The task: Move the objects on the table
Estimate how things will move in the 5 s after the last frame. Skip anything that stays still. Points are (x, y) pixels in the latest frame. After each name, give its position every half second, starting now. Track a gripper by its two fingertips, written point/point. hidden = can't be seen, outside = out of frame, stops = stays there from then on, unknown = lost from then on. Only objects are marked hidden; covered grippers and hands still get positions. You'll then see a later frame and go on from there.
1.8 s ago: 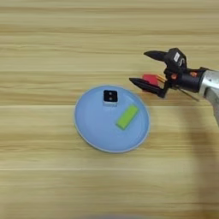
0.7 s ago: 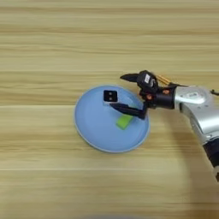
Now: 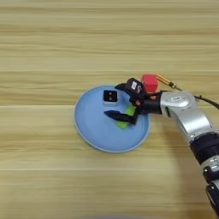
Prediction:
black and white charger cube: (110, 98) (109, 99) (105, 100) (101, 101) (105, 94) (118, 76) (143, 71) (165, 70) (169, 84) (166, 96) (164, 98)
black robot gripper: (115, 87)/(104, 113) (112, 90)/(102, 114) (109, 93)/(100, 113) (108, 95)/(100, 110) (112, 88)/(103, 102) (125, 71)/(115, 85) (151, 67)/(140, 79) (173, 66)/(161, 78) (177, 80)/(166, 92) (175, 92)/(163, 104) (170, 94)/(159, 106)

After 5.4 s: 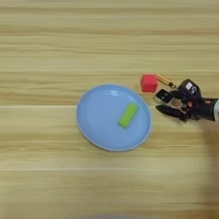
green rectangular block: (128, 116) (128, 116) (128, 116) (128, 116) (128, 116) (128, 116) (128, 116) (127, 114) (126, 112) (125, 109) (122, 107)
black robot gripper: (168, 93)/(155, 107) (166, 67)/(150, 88) (162, 56)/(145, 78) (148, 68)/(137, 94) (134, 80)/(129, 110) (124, 91)/(125, 123) (121, 100)/(127, 132) (120, 99)/(126, 131) (118, 96)/(124, 127) (117, 93)/(123, 124) (119, 90)/(124, 120)

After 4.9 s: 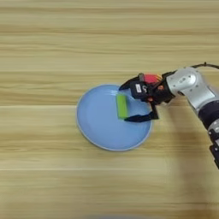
green rectangular block: (122, 107) (121, 106) (121, 106) (121, 106) (121, 109) (120, 111) (116, 111) (131, 94) (151, 95) (166, 101) (178, 102)
black robot gripper: (119, 90)/(124, 120) (119, 90)/(125, 119) (119, 90)/(125, 119) (118, 93)/(123, 122) (118, 96)/(121, 126) (117, 98)/(120, 125) (114, 98)/(115, 125) (131, 80)/(129, 108) (152, 82)/(147, 110) (168, 87)/(161, 113) (182, 91)/(172, 114)

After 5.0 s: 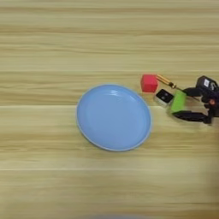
green rectangular block: (178, 102) (184, 108) (183, 108) stops
black robot gripper: (182, 91)/(172, 114) (190, 98)/(178, 120) (184, 95)/(174, 118) (179, 93)/(170, 117) (170, 78)/(160, 102) (160, 66)/(149, 90) (151, 61)/(139, 85) (141, 68)/(130, 92) (126, 83)/(116, 109) (105, 103)/(98, 132) (99, 107)/(92, 137)

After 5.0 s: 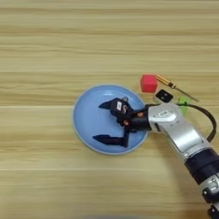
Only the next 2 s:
blue plate: (111, 119) (102, 128) (96, 136) (96, 139) (96, 139)
black robot gripper: (99, 107)/(92, 137) (90, 117)/(87, 150) (82, 125)/(82, 161) (80, 126)/(80, 163) (85, 81)/(78, 114)

